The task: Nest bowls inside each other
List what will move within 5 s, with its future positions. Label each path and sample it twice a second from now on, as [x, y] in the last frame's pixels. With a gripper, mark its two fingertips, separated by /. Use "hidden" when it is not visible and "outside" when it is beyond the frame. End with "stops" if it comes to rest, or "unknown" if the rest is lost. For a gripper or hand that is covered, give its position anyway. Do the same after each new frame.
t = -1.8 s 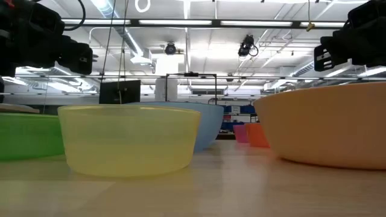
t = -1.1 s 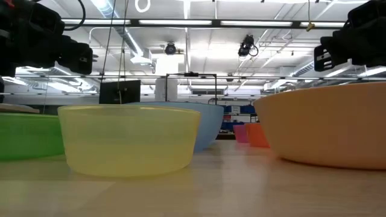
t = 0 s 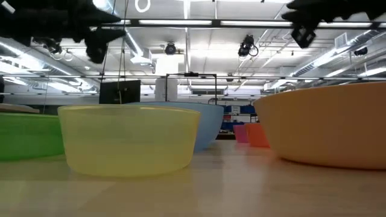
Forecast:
large light-orange bowl: [350, 125] [350, 125] [350, 125] [350, 125] [350, 125] [339, 116] [320, 100] [302, 84] [186, 34] [181, 65] [177, 95]
robot's left gripper: [126, 29]/[121, 16] [126, 4]/outside [129, 46]/[128, 37] [131, 48]/[131, 44] [139, 44]/[137, 39] [139, 44]/[137, 40] [139, 44]/[137, 40] [152, 26]/[152, 20] [157, 18]/[159, 11] [160, 8]/[163, 1] [159, 11]/[162, 5]
robot's right gripper: [285, 5]/[281, 13] [244, 8]/[243, 15] outside [230, 14]/[229, 24] [273, 84]/[264, 97] [288, 115]/[277, 120] [294, 141]/[291, 141] [259, 91]/[258, 91] [187, 52]/[187, 52] [174, 98]/[174, 98] [173, 100]/[175, 104]

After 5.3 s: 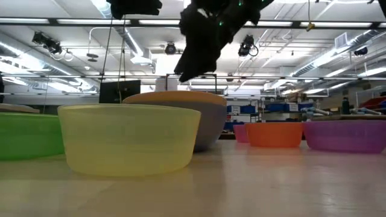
large light-orange bowl: [174, 114] [174, 114] [174, 114] [174, 114] [174, 114] [174, 114] [174, 114] [173, 114] [170, 114] [167, 114] [165, 115]
large blue bowl: [174, 127] [174, 127] [174, 127] [174, 127] [174, 127] [174, 127] [174, 127] [173, 126] [170, 126] [167, 126] [165, 126]
translucent yellow bowl: [129, 140] [129, 140] [129, 140] [129, 140] [129, 140] [129, 140] [129, 140] [127, 140] [122, 140] [118, 141] [116, 141]
dusty pink bowl: hidden hidden hidden hidden hidden hidden hidden [163, 61] [163, 80] [162, 99] [162, 106]
robot's left gripper: [158, 13]/[161, 7] [135, 46]/[136, 47] [98, 77]/[90, 81] [102, 99]/[90, 104] [112, 120]/[102, 125] [109, 125]/[107, 125] [135, 93]/[134, 93] [152, 54]/[152, 54] [151, 74]/[146, 70] [176, 30]/[170, 17] outside
robot's right gripper: [176, 71]/[181, 79] [218, 31]/[222, 37] [255, 23]/[257, 32] [251, 37]/[253, 45] [251, 39]/[253, 47] [251, 39]/[253, 47] [250, 40]/[254, 47] [277, 35]/[282, 39] [278, 29]/[284, 34] [271, 26]/[277, 31] [219, 25]/[224, 32]

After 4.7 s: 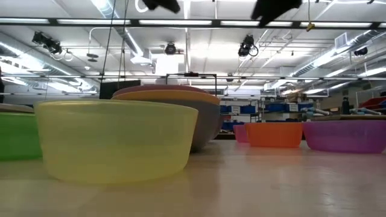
dark green bowl: [197, 127] [197, 127] [197, 127] [197, 127] [197, 127] [192, 82] [180, 79] [166, 90] [160, 94] stops
robot's left gripper: [177, 9]/outside outside outside outside outside outside outside outside [125, 7]/[127, 9] [116, 15]/[118, 16] [115, 13]/[117, 14]
robot's right gripper: [251, 19]/[257, 27] [200, 51]/[206, 56] [171, 99]/[180, 106] [169, 114]/[179, 120] [180, 121]/[181, 121] [179, 70]/[179, 70] [164, 32]/[165, 33] [183, 35]/[189, 49] [258, 74]/[262, 74] [252, 118]/[258, 118] [249, 145]/[255, 144]

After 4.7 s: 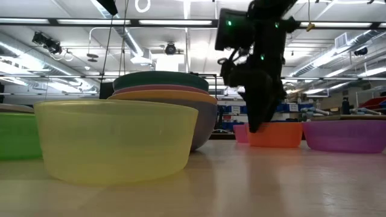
small translucent orange bowl: [274, 134] [267, 131] [238, 63] [189, 48] [177, 68] hidden hidden hidden hidden hidden hidden
robot's left gripper: [115, 14]/[116, 15] [116, 13]/[118, 14] [119, 10]/[122, 12] [123, 5]/[127, 7] [123, 5]/[127, 7] [110, 18]/[103, 20] [112, 71]/[113, 75] [100, 94]/[101, 97] [46, 100]/[43, 102] [20, 125]/[14, 128] outside
robot's right gripper: [252, 133]/[259, 132] [251, 140]/[252, 140] [225, 64]/[225, 64] [165, 41]/[165, 41] [162, 52]/[165, 60] [230, 55]/[232, 57] [250, 28]/[252, 31] [249, 29]/[251, 32] stops

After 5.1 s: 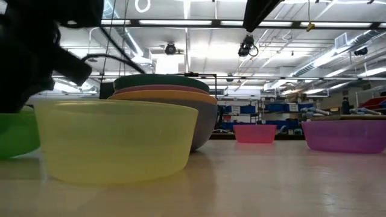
translucent lime-green bowl: [7, 134] [90, 38] [160, 55] [157, 61] hidden hidden hidden hidden hidden hidden hidden
translucent purple bowl: [346, 136] [346, 136] [346, 136] [346, 136] [346, 136] [341, 128] [328, 107] [316, 86] [261, 73] [195, 62] hidden
robot's left gripper: outside [109, 51]/[109, 51] [155, 64]/[155, 64] [153, 70]/[155, 67] [144, 73]/[147, 68] [99, 69]/[94, 68] [87, 63]/[80, 63] [89, 60]/[83, 63] [88, 57]/[82, 60] [87, 31]/[84, 30] [88, 29]/[86, 27]
robot's right gripper: [246, 29]/[249, 31] [248, 30]/[251, 32] [253, 30]/[255, 32] [258, 32]/[261, 33] [268, 35]/[271, 35] [330, 88]/[333, 86] [326, 133]/[329, 131] [327, 112]/[327, 112] [198, 36]/[198, 36] [170, 44]/[170, 45] [170, 38]/[174, 49]

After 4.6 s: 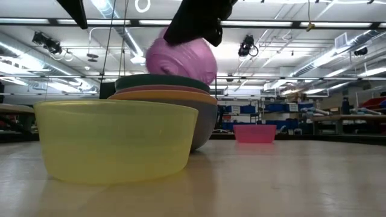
large light-orange bowl: [162, 115] [162, 115] [162, 115] [162, 115] [162, 115] [162, 115] [165, 114] [168, 114] [172, 114] stops
large blue bowl: [162, 126] [162, 126] [162, 126] [162, 126] [162, 126] [162, 126] [165, 126] [168, 126] [172, 125] stops
dusty pink bowl: [160, 106] [160, 106] [160, 106] [160, 106] [160, 106] [160, 106] [163, 106] [166, 106] [170, 106] stops
dark green bowl: [161, 96] [161, 96] [161, 96] [161, 96] [161, 96] [161, 96] [163, 96] [167, 96] [170, 95] stops
robot's left gripper: [87, 29]/[85, 27] [87, 28]/[85, 26] [76, 55]/[73, 56] [73, 85]/[58, 85] [70, 112]/[54, 116] [71, 129]/[59, 134] [68, 131]/[68, 131] [111, 68]/[111, 68] [146, 30]/[146, 30] [156, 40]/[152, 31] [161, 25]/[158, 14]
robot's right gripper: [168, 40]/[169, 43] [169, 35]/[174, 44] [165, 59]/[170, 67] [208, 19]/[210, 26] [220, 13]/[222, 20] [220, 14]/[222, 20] [219, 14]/[221, 21] [227, 24]/[229, 29] [232, 28]/[234, 32] [236, 31]/[238, 35] [238, 52]/[242, 53]

